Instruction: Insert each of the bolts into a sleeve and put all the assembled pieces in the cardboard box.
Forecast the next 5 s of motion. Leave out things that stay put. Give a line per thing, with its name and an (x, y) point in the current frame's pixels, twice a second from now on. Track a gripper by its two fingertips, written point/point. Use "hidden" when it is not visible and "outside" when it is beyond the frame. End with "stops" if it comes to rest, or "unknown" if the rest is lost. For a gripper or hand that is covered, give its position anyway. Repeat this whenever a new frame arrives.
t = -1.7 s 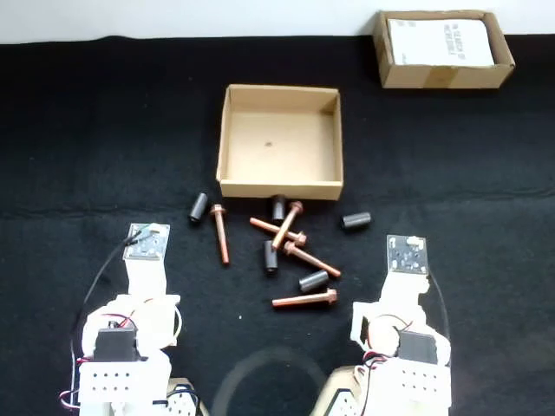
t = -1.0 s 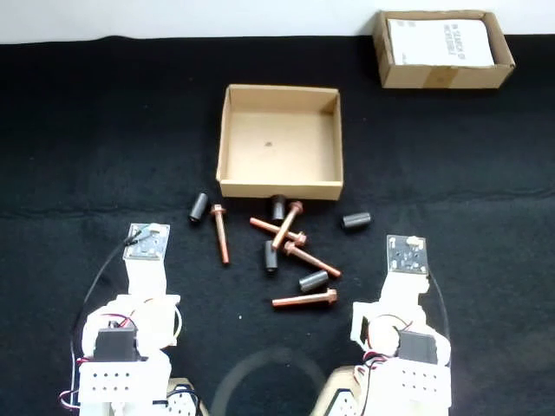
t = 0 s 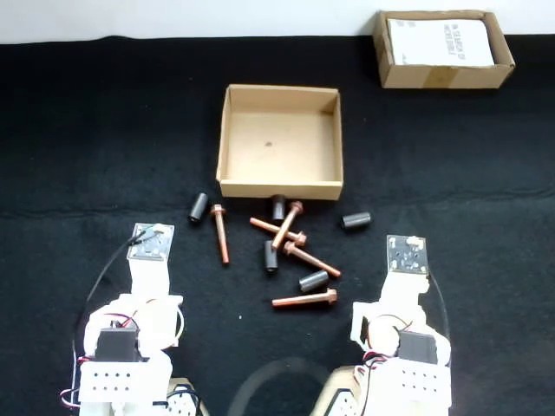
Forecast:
left gripper: (154, 299)/(170, 300) (154, 296)/(170, 297) (154, 293)/(171, 295) (154, 286)/(172, 288) (150, 259)/(176, 261) (142, 232)/(193, 235) (161, 241)/(208, 251) (177, 249)/(220, 265) (181, 252)/(224, 266) (156, 234)/(202, 234) (149, 230)/(194, 223)
right gripper: (383, 307)/(397, 309) (383, 307)/(397, 309) (383, 307)/(397, 309) (383, 307)/(397, 309) (383, 307)/(397, 309) (383, 307)/(397, 309) (382, 307)/(396, 309) (379, 306)/(393, 306) (368, 296)/(383, 294) (376, 250)/(395, 243) (363, 222)/(375, 198)

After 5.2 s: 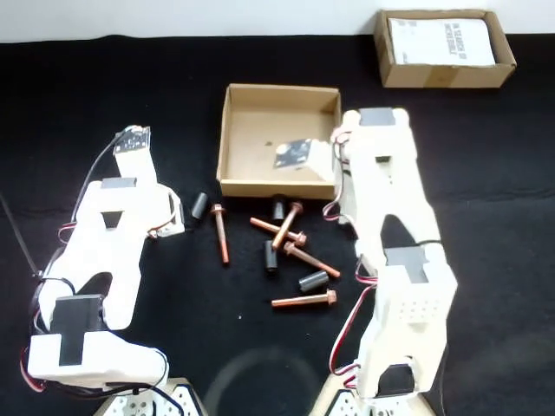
black sleeve: (353, 219) hidden hidden (354, 212) (354, 212) (353, 212) hidden hidden (460, 144) hidden hidden
left gripper: (149, 230)/(194, 223) (149, 230)/(194, 224) (151, 230)/(196, 225) (151, 230)/(197, 226) (151, 230)/(197, 226) (151, 230)/(197, 226) (151, 230)/(197, 226) (153, 231)/(199, 228) (157, 243)/(203, 240) (184, 224)/(234, 217) (199, 230)/(233, 232)
right gripper: (353, 227)/(360, 201) (351, 227)/(347, 202) (361, 221)/(359, 196) (363, 220)/(361, 199) (360, 221)/(358, 202) (356, 220)/(356, 203) (355, 202)/(361, 187) (402, 105)/(417, 98) (448, 153)/(473, 148) (425, 296)/(446, 292) (428, 296)/(448, 293)

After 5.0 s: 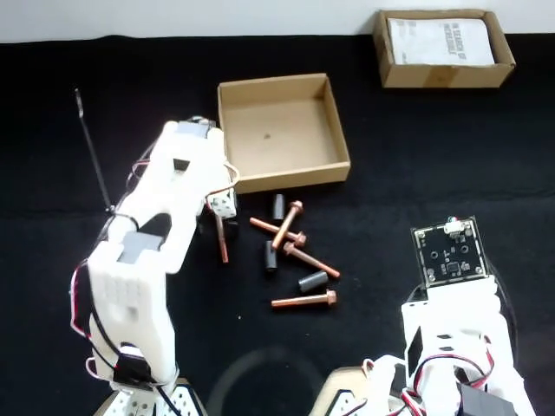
black sleeve: hidden hidden hidden (439, 282) (384, 267) (337, 261) (303, 246) (291, 224) (292, 223) (297, 222) (297, 222)
copper bolt: (221, 233) (221, 232) (225, 231) (210, 211) (180, 208) (212, 187) (246, 170) (278, 162) (283, 171) (290, 175) (296, 175)
left gripper: (199, 230)/(233, 232) (208, 224)/(236, 225) (219, 224)/(231, 224) (204, 202)/(217, 203) (173, 185)/(187, 187) (203, 172)/(220, 176) (237, 160)/(256, 165) (270, 154)/(290, 158) (274, 164)/(294, 169) (280, 166)/(300, 172) (285, 166)/(305, 172)
right gripper: (428, 296)/(448, 293) (425, 295)/(446, 291) (448, 289)/(469, 289) (431, 285)/(451, 286) (372, 269)/(395, 272) (325, 265)/(347, 265) (291, 253)/(313, 249) (280, 233)/(301, 225) (281, 233)/(301, 224) (288, 231)/(307, 221) (287, 231)/(306, 221)

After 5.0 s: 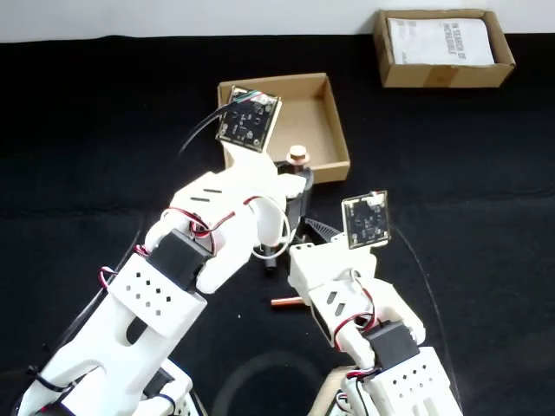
black sleeve: (297, 222) (296, 223) (292, 227) (298, 227) (317, 187) (317, 114) (301, 115) (299, 146) (299, 162) (300, 169) (300, 176)
copper bolt: (296, 175) (295, 192) (292, 214) (298, 224) (317, 184) (318, 115) (307, 116) (307, 146) (308, 162) (307, 169) (307, 177)
left gripper: (285, 166)/(305, 172) (285, 185)/(305, 191) (265, 189)/(289, 194) (244, 213)/(265, 219) (190, 227)/(203, 230) (127, 208)/(140, 206) (125, 218)/(137, 216) stops
right gripper: (287, 231)/(306, 221) (286, 231)/(306, 223) (282, 235)/(302, 226) (287, 231)/(308, 224) (305, 191)/(328, 186) (310, 124)/(328, 113) (301, 125)/(308, 108) (301, 156)/(302, 138) (308, 194)/(312, 176) (320, 238)/(330, 219) (332, 282)/(347, 263)

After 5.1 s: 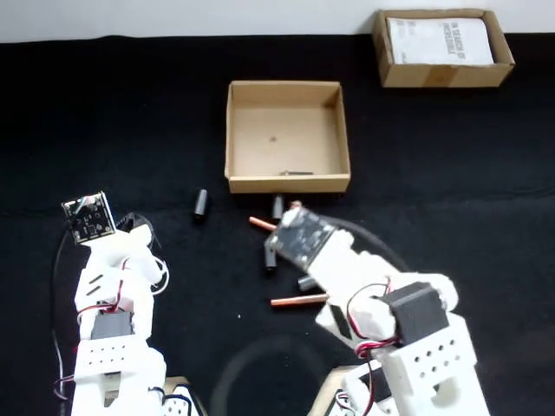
copper bolt: (305, 300) (305, 300) (305, 300) (305, 300) (283, 365) (234, 385) stops
left gripper: (126, 218)/(137, 216) (126, 218)/(137, 216) (126, 218)/(137, 216) (126, 218)/(137, 216) (126, 218)/(137, 216) (126, 218)/(137, 216) (133, 229)/(153, 226) (135, 250)/(163, 245) (134, 292)/(160, 297) (152, 307)/(172, 321) (202, 334)/(202, 349)
right gripper: (333, 296)/(347, 276) (325, 308)/(328, 278) (314, 302)/(313, 272) (312, 299)/(310, 270) (313, 294)/(310, 271) (312, 289)/(310, 272) (321, 235)/(326, 218) (355, 186)/(368, 171) (425, 243)/(444, 236) (458, 294)/(476, 294) (463, 305)/(481, 307)

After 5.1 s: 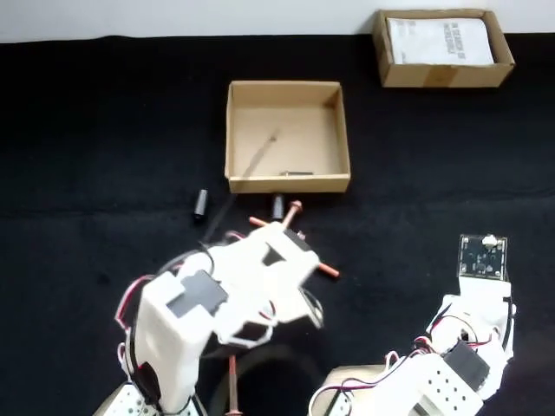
black sleeve: hidden hidden hidden hidden hidden hidden hidden hidden hidden (383, 252) (360, 250)
copper bolt: (311, 260) hidden (311, 260) (312, 259) (314, 256) (315, 255) (313, 257) (313, 251) (316, 227) (319, 190) (314, 180)
left gripper: (213, 341)/(208, 355) (271, 306)/(289, 320) (257, 276)/(270, 293) (282, 249)/(301, 262) (298, 245)/(323, 255) (292, 248)/(320, 258) (300, 249)/(322, 255) (304, 246)/(320, 249) (310, 222)/(322, 224) (313, 182)/(327, 186) (308, 170)/(323, 174)
right gripper: (463, 306)/(481, 308) (465, 306)/(483, 307) (460, 302)/(479, 302) (453, 296)/(471, 296) (451, 295)/(469, 294) (447, 293)/(466, 292) (446, 292)/(464, 291) (443, 290)/(461, 289) (420, 274)/(439, 274) (372, 250)/(394, 250) (348, 244)/(370, 246)

